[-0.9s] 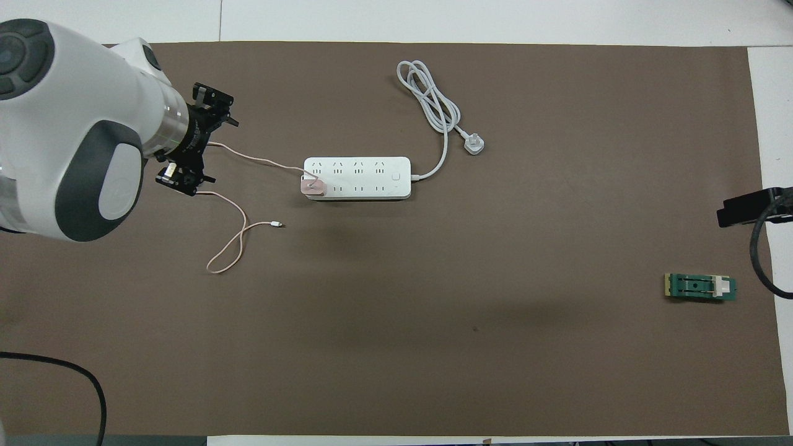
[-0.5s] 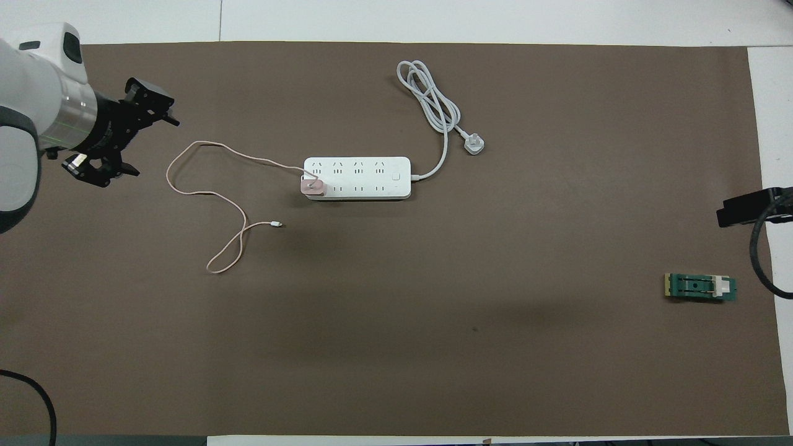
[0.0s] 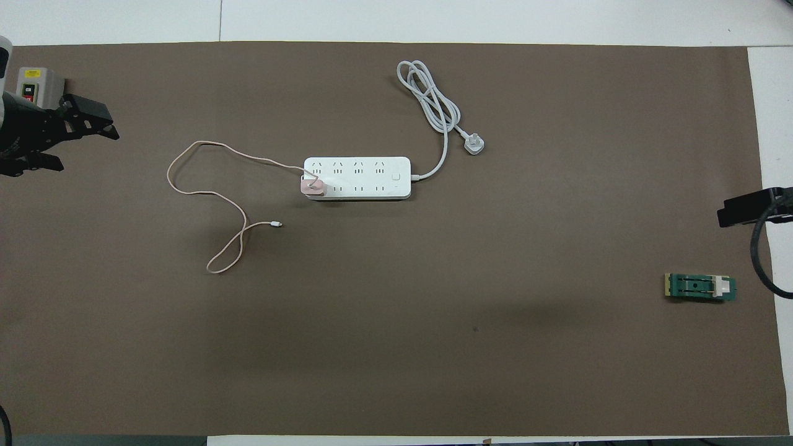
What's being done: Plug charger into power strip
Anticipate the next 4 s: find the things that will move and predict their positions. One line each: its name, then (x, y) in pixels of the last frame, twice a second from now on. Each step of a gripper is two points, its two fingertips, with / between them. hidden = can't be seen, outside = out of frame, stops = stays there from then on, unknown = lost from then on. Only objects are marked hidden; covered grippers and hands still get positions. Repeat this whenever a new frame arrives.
robot's left gripper: (109, 133)/(57, 162) (68, 169)/(4, 187) (48, 177)/outside (43, 199)/outside (51, 199)/outside (79, 196)/(13, 205) (93, 198)/(28, 205) stops

